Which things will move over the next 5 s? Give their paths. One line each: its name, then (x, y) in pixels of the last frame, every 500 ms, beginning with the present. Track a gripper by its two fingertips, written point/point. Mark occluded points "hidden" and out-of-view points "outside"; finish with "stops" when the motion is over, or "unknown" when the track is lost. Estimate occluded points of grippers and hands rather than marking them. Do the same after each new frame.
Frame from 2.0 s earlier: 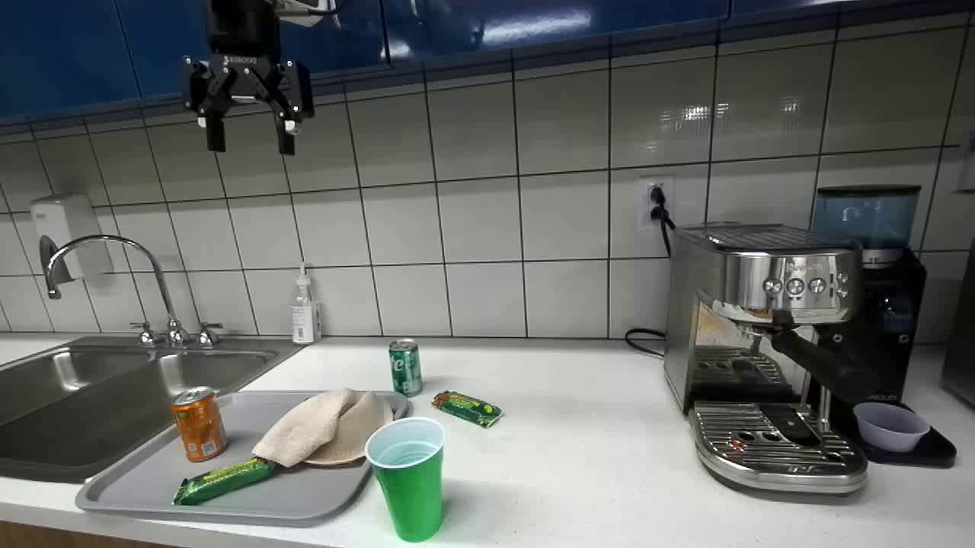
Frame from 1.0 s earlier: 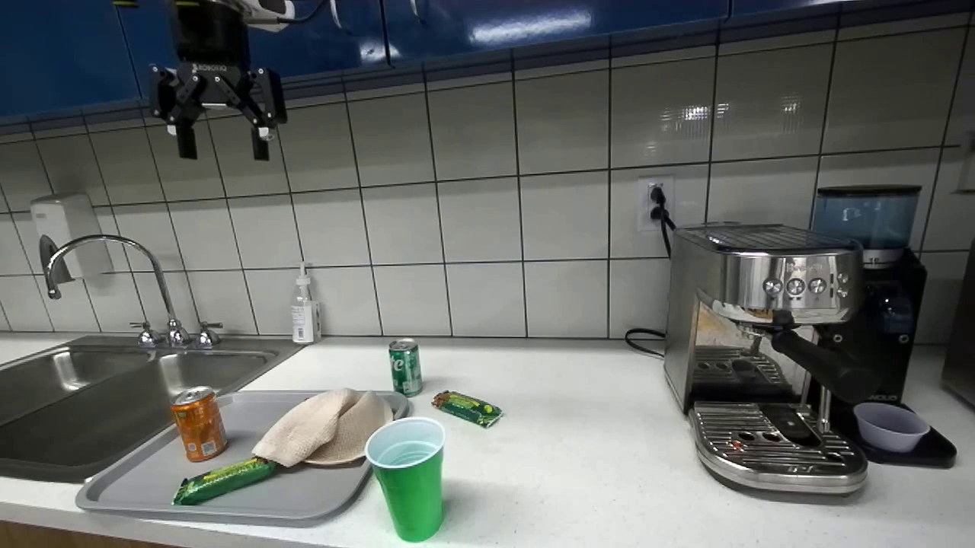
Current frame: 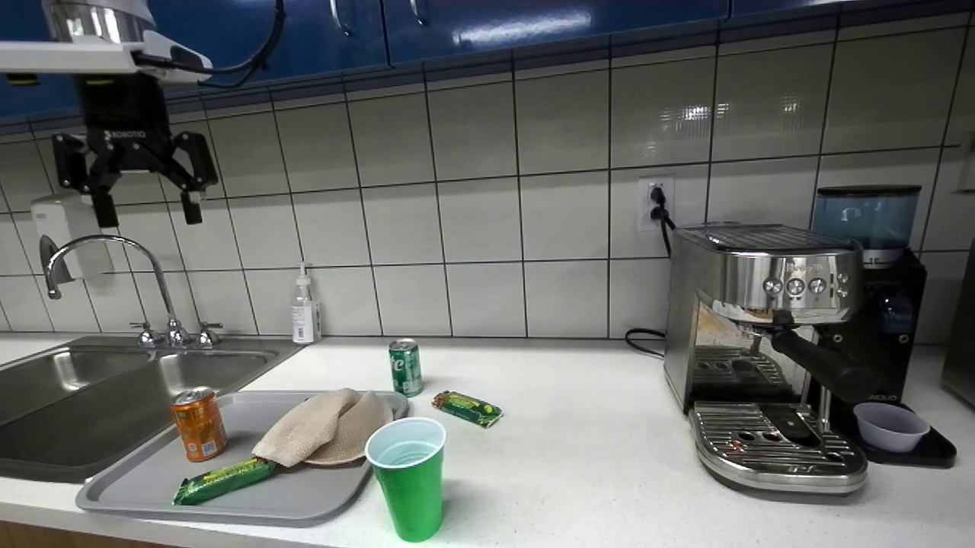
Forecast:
gripper: (196, 222)/(116, 226) (199, 256)/(122, 262) (210, 279)/(138, 284) (210, 280)/(139, 285) (193, 297)/(119, 303) (195, 328)/(123, 336) (206, 341)/(137, 351) (201, 353)/(133, 363) (201, 363)/(133, 376) (205, 376)/(137, 390) (205, 391)/(137, 406)

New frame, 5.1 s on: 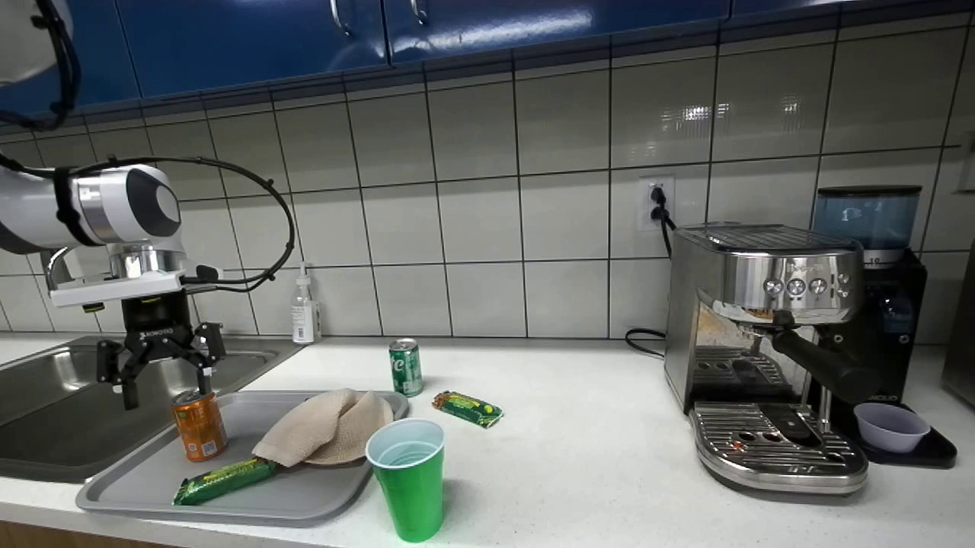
orange soda can: (200, 425) (200, 425) (200, 425) (200, 425) (199, 425) (197, 425) (196, 424) (202, 415) (214, 397) (229, 381) (246, 372)
gripper: (205, 393)/(137, 408) (207, 394)/(140, 408) (211, 397)/(147, 410) (217, 401)/(155, 413) (219, 403)/(157, 415) (212, 409)/(171, 417) (213, 409)/(172, 416) (217, 399)/(177, 406) (228, 383)/(189, 390) (242, 368)/(206, 374) (260, 362)/(227, 367)

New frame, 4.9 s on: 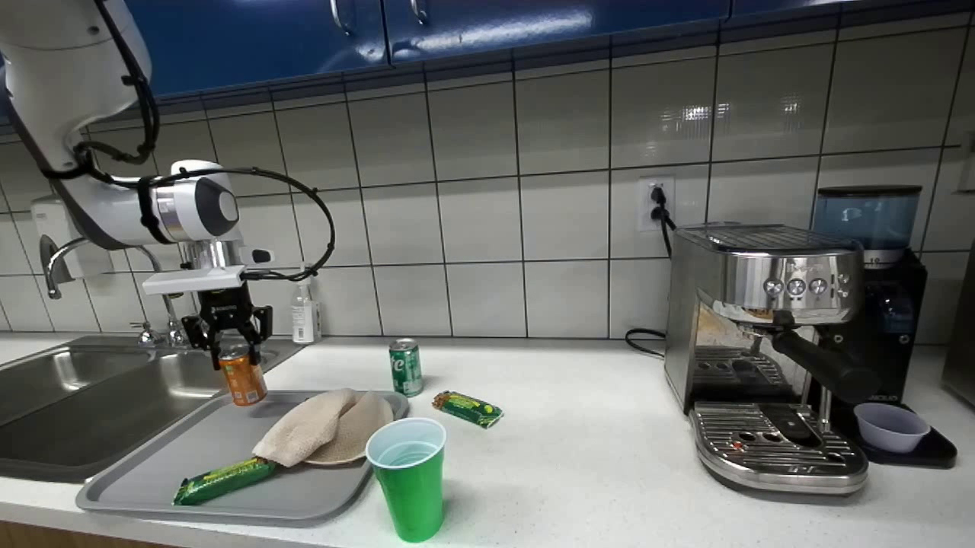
orange soda can: (242, 374) (257, 367) (272, 360) (284, 356) (291, 360) stops
gripper: (255, 364)/(222, 369) (271, 355)/(239, 359) (285, 347)/(255, 351) (297, 345)/(268, 348) (305, 351)/(277, 354) (310, 350)/(274, 353) (312, 341)/(270, 345) (312, 335)/(269, 338) (312, 336)/(268, 337) (317, 347)/(271, 348) (322, 360)/(274, 362)

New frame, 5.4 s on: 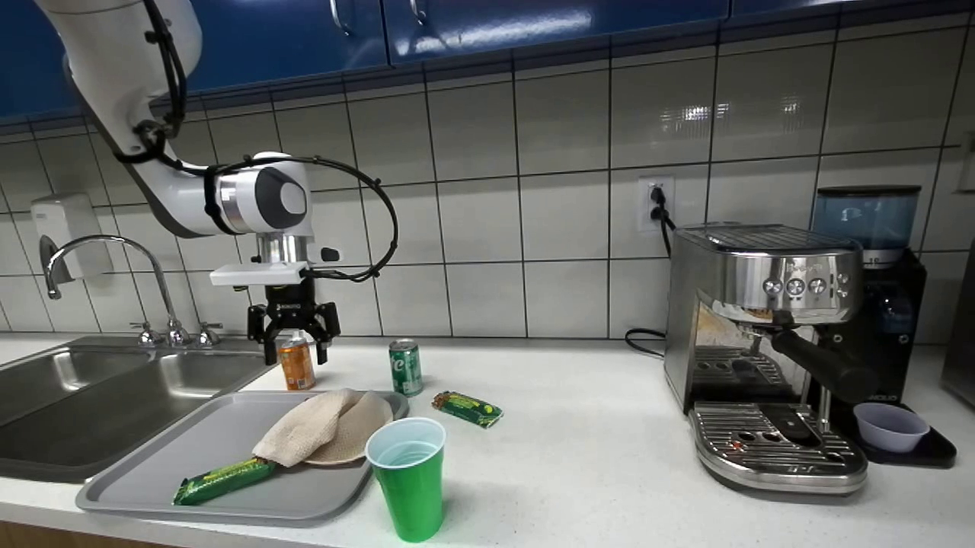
gripper: (322, 363)/(273, 365) (324, 364)/(276, 366) (345, 371)/(298, 371) (352, 391)/(306, 390) (356, 398)/(312, 396) (360, 412)/(316, 410) (359, 423)/(316, 420) (359, 434)/(317, 430) (354, 438)/(328, 435) (344, 437)/(338, 436) (343, 434)/(338, 433)

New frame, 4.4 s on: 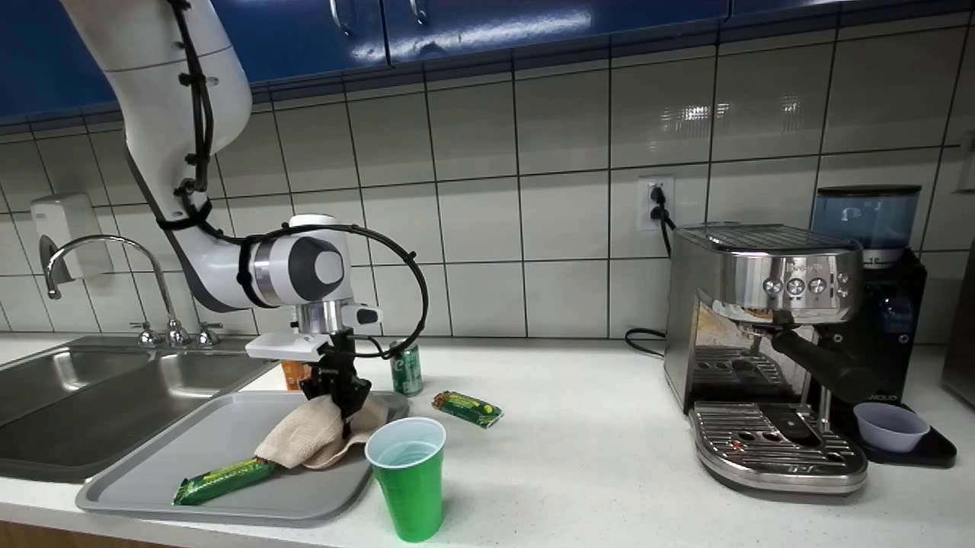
beige cloth: (324, 431) (323, 427) (323, 413) (326, 390) (329, 371) (333, 361) (337, 360) (341, 361) stops
gripper: (345, 437)/(337, 437) (343, 435)/(338, 435) (340, 421)/(335, 421) (339, 393)/(334, 392) (342, 372)/(337, 371) (346, 359)/(342, 358) (352, 357)/(347, 356) (354, 358)/(350, 358) (357, 361)/(353, 360) (362, 365)/(358, 364) (371, 367)/(357, 364)

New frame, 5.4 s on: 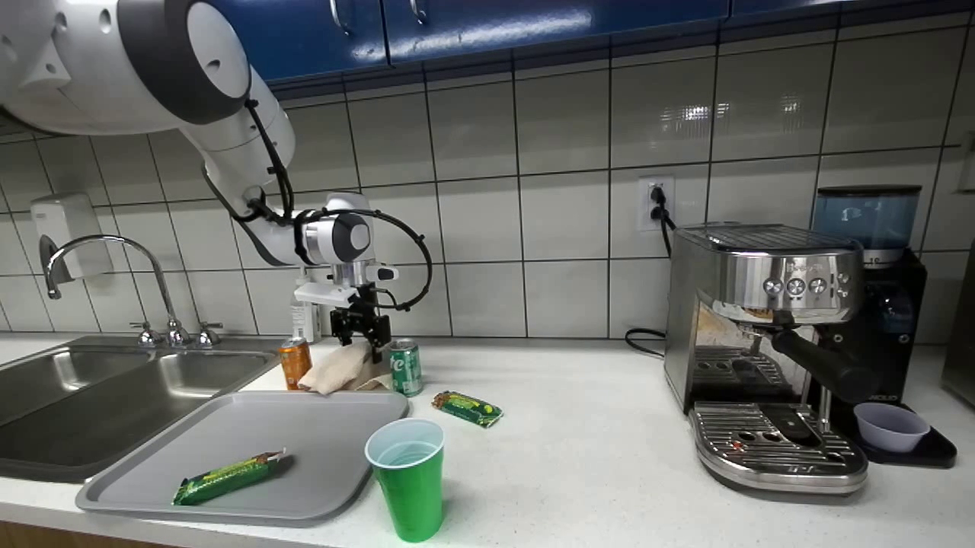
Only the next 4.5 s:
gripper: (377, 363)/(350, 358) (380, 349)/(348, 344) (382, 336)/(350, 332) (389, 337)/(356, 333) (396, 343)/(363, 338) (409, 351)/(377, 345) (414, 353)/(382, 346) (415, 358)/(383, 352) stops

